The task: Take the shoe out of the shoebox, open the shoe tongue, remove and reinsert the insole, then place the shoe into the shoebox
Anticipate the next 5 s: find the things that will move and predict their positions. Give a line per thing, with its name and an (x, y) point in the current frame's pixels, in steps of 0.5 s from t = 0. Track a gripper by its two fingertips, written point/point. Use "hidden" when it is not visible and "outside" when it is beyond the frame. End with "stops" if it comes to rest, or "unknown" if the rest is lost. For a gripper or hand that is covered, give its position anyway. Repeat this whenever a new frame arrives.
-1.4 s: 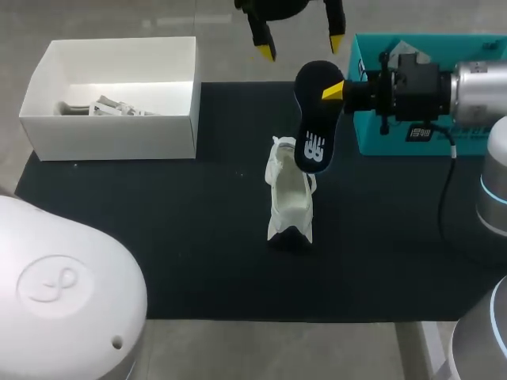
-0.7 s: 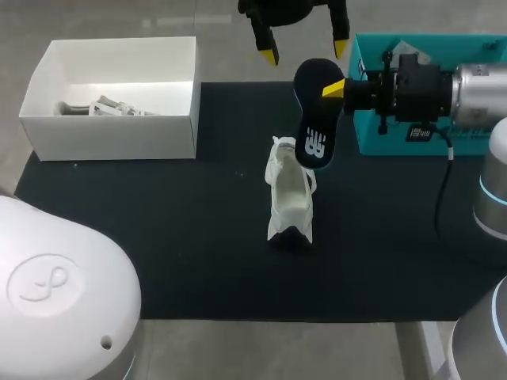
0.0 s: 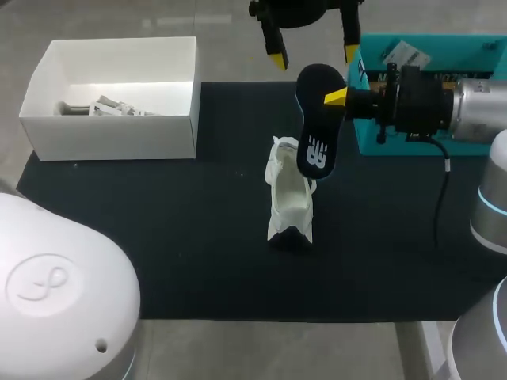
black insole: (320, 120) (325, 117) (330, 115) (334, 111) (331, 105) (327, 101) (328, 100) (324, 104) (317, 111) (313, 114) (311, 113)
left gripper: (285, 70)/(349, 64) (277, 79)/(329, 61) (269, 87)/(310, 58) (274, 91)/(304, 55) (302, 99)/(319, 65) (317, 100)/(325, 76) (323, 94)/(327, 84) (321, 95)/(324, 91) (313, 102)/(316, 97) (308, 104)/(311, 99) (306, 104)/(309, 99)
right gripper: (324, 103)/(326, 108) (329, 101)/(331, 106) (334, 99)/(336, 103) (338, 95)/(340, 99) (336, 88)/(338, 93) (333, 84)/(334, 89) (333, 83)/(334, 88) (343, 83)/(345, 100) (358, 83)/(361, 118) (384, 102)/(390, 140) (429, 113)/(442, 143)

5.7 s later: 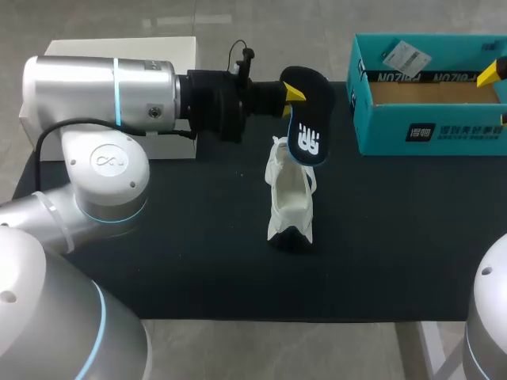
black insole: (309, 114) (313, 110) (317, 107) (313, 117) (295, 163) (287, 176) (286, 180) (290, 191) (293, 197) stops
left gripper: (303, 104)/(307, 100) (307, 100)/(311, 95) (311, 97)/(314, 92) (307, 108)/(310, 103) (287, 152)/(291, 147) (277, 168)/(280, 162) (276, 172)/(279, 166) (284, 186)/(287, 181) (290, 192)/(293, 187) stops

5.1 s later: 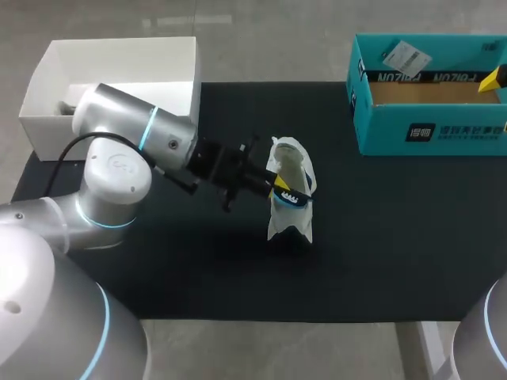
black insole: (292, 197) (295, 192) (297, 193) (296, 193) (294, 195) (294, 194) (295, 191) (295, 191) (295, 188) (294, 184) (293, 182)
left gripper: (288, 195)/(292, 190) (290, 192)/(293, 187) (290, 193)/(293, 188) (289, 194)/(291, 189) (286, 195)/(291, 183) (286, 195)/(292, 184) (288, 194)/(292, 188) (289, 197)/(300, 178) (290, 200)/(300, 185) (291, 196)/(295, 191) (290, 193)/(294, 189)

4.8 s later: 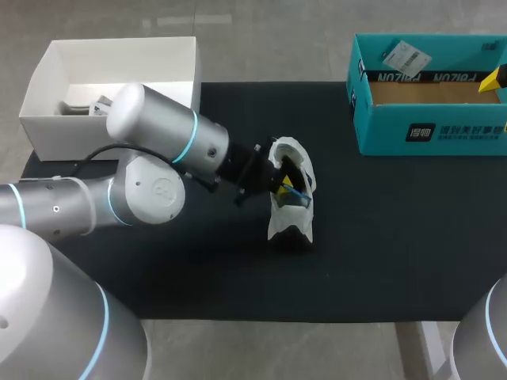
left gripper: (290, 192)/(294, 188) (290, 194)/(294, 190) (290, 197)/(294, 192) (291, 199)/(295, 195) (287, 201)/(297, 182) (288, 203)/(293, 195) (285, 205)/(297, 184) (280, 200)/(301, 173) (280, 186)/(284, 184) (286, 196)/(290, 196) (289, 201)/(294, 200)

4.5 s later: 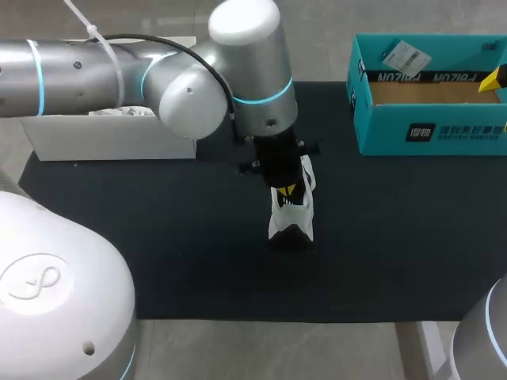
left gripper: (286, 196)/(290, 196) (289, 201)/(294, 200) (292, 206)/(297, 205) (293, 206)/(297, 205) (292, 199)/(296, 199) (283, 190)/(302, 189) (274, 185)/(313, 181) (271, 177)/(314, 172) (281, 165)/(304, 161) (289, 174)/(297, 171) (293, 173)/(297, 170)

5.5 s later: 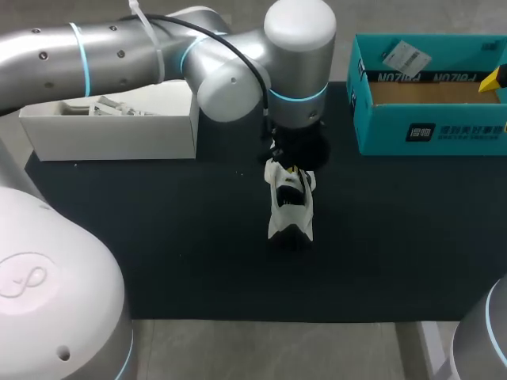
white sneaker: (291, 192) (291, 192) (291, 192) (291, 192) (291, 192) (291, 192) (291, 192) (289, 190) (285, 176) (287, 136) (286, 114)
left gripper: (289, 172)/(294, 169) (296, 174)/(299, 168) (304, 192)/(307, 177) (296, 212)/(301, 178) (296, 227)/(301, 188) (297, 237)/(301, 196) (296, 240)/(299, 205) (293, 236)/(294, 219) (292, 225)/(292, 215) (285, 188)/(286, 177) (287, 170)/(287, 160)

